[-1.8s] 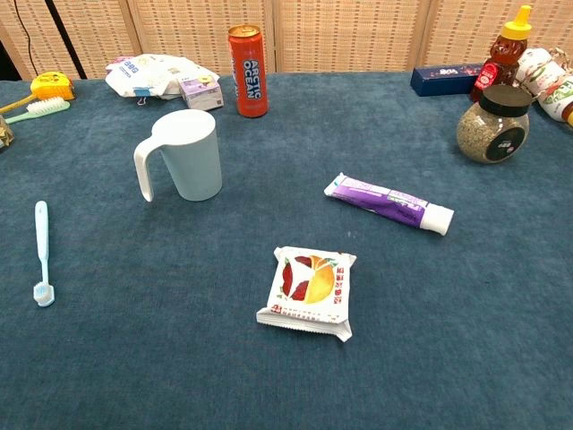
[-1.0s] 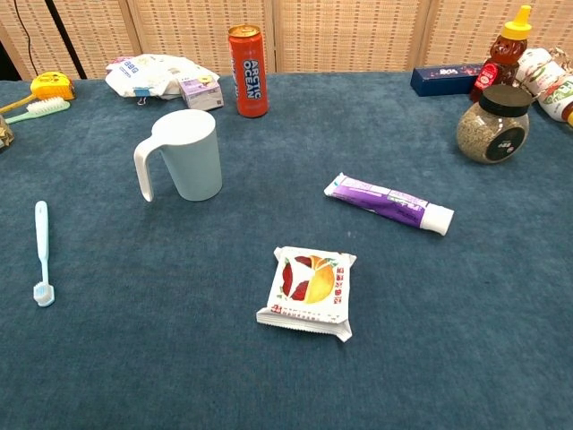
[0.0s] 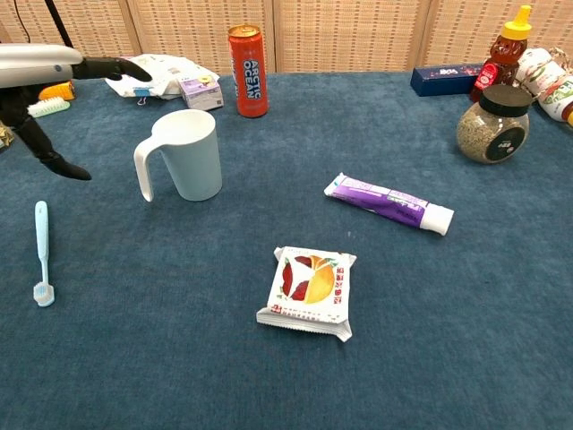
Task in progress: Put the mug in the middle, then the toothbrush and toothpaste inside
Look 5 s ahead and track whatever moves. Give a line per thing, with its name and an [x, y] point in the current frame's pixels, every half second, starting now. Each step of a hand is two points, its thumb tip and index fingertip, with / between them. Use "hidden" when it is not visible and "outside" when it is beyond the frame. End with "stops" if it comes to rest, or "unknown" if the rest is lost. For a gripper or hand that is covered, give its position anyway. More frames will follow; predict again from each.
light blue mug: [185, 153] [185, 153] [186, 149] [194, 144] [231, 160] [284, 190] [306, 207] [304, 210] [301, 208] stops
white snack packet: [309, 292] [309, 292] [309, 292] [309, 292] [309, 292] [309, 292] [309, 296] [310, 305] stops
left robot hand: [90, 177]/[150, 79] [155, 182]/[207, 99] [189, 172]/[227, 113] [198, 160]/[230, 115] [233, 178]/[271, 131] [286, 211]/[328, 161] [309, 233]/[353, 182] [308, 235]/[355, 179] [296, 215]/[349, 148] [210, 152]/[268, 70] [100, 150]/[157, 82]

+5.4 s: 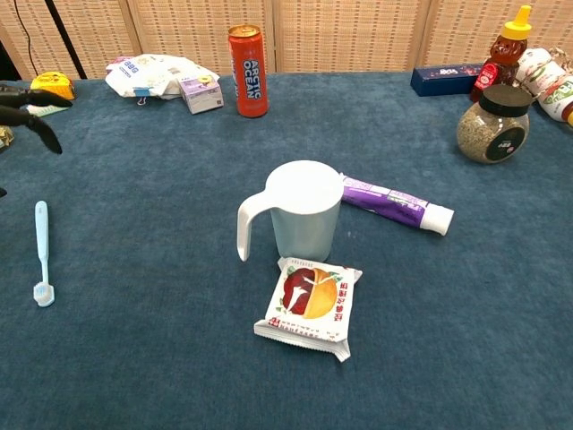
light blue toothbrush: [43, 254] [43, 254] [43, 254] [44, 253] [50, 251] [53, 235] [63, 197] [124, 135] [215, 90] [293, 114] [310, 154]
left robot hand: [5, 193]/[60, 151] [17, 239]/[60, 214] [29, 252]/[62, 233] [35, 253]/[62, 238] [47, 256]/[62, 249] [51, 243]/[61, 238] [57, 206]/[72, 196] [122, 152]/[136, 139] [222, 117]/[229, 105] [297, 140]/[304, 129] [309, 158]/[317, 133]

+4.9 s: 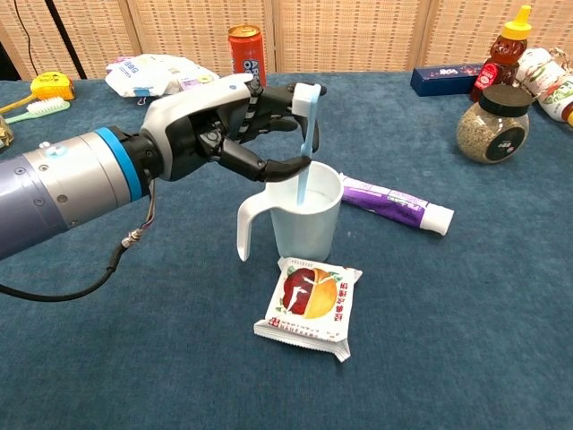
light blue toothbrush: [307, 142] [321, 205] stops
left robot hand: [309, 160]/[314, 150] [307, 150]/[328, 65] [160, 93]/[188, 0] outside outside outside outside outside outside outside outside
right robot hand: outside outside outside outside outside [537, 216]/[480, 123] [475, 234]/[421, 146] [438, 235]/[390, 151] [414, 235]/[372, 156] [402, 232]/[367, 168] [395, 224]/[371, 180]

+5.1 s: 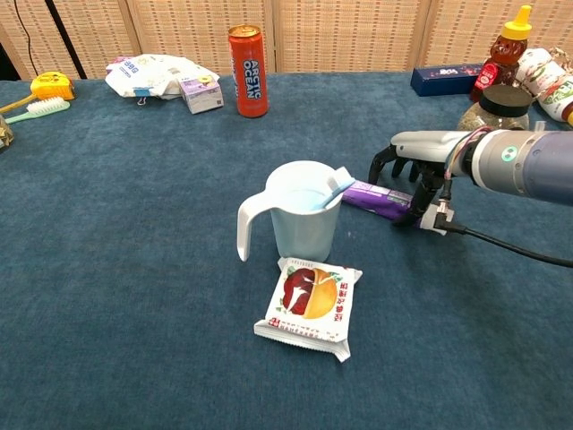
light blue toothbrush: [321, 205] [321, 205] [321, 205] [321, 205] [321, 205] [316, 206] [309, 208] [309, 207] [311, 203] [306, 204] [324, 204]
purple toothpaste tube: [389, 202] [387, 188] [387, 149] [421, 82] [437, 61] [401, 105] [360, 130] [345, 146] [329, 173] [321, 179] [317, 179]
right robot hand: [394, 222]/[372, 183] [394, 198]/[381, 175] [400, 156]/[388, 137] [435, 88]/[417, 68] [453, 66]/[428, 46] [418, 108]/[391, 90] [375, 131]/[350, 116] [361, 143]/[339, 130] [351, 162]/[327, 153] [349, 165]/[313, 151] [369, 100]/[321, 89]

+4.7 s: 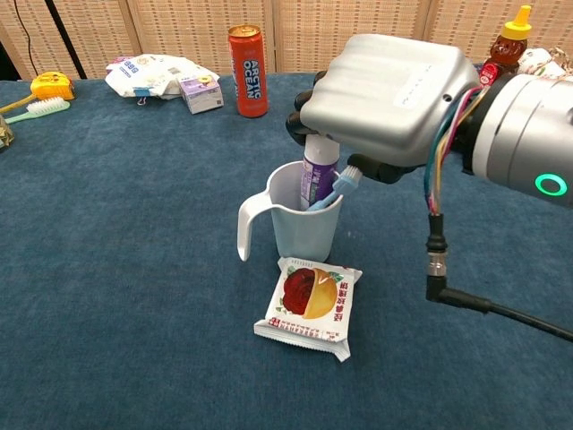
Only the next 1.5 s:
right robot hand: [349, 160]/[303, 142] [382, 59]/[334, 53] outside outside

